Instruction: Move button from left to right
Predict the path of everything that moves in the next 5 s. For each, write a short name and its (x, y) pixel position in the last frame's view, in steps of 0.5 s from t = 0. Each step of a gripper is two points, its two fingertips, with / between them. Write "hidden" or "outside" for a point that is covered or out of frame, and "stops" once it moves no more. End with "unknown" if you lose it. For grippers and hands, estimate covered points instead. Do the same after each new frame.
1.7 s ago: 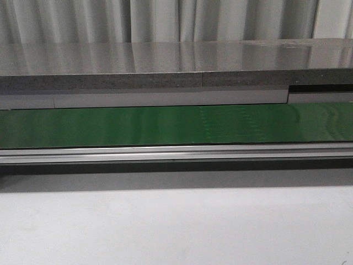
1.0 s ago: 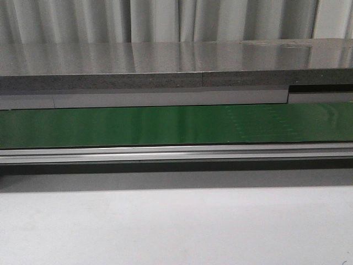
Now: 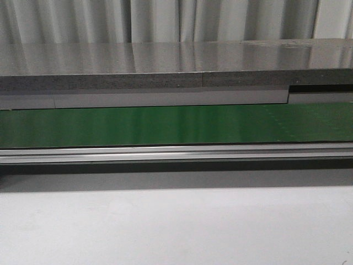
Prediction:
black push button with yellow cap: hidden hidden hidden hidden hidden hidden (26, 119) (50, 119) (74, 117) (99, 117) (124, 116)

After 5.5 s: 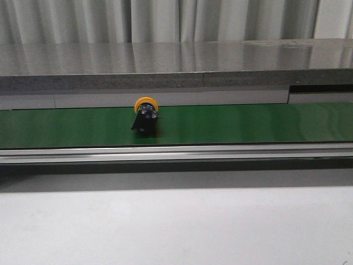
black push button with yellow cap: (146, 116) (170, 115) (193, 115) (217, 115) (242, 115) (266, 114) (289, 114) (307, 112) (301, 98) (312, 68) hidden
robot's right gripper: outside outside outside outside outside outside (309, 85)/(351, 95) (290, 112)/(328, 120) (297, 109)/(315, 113) (352, 70)/outside outside

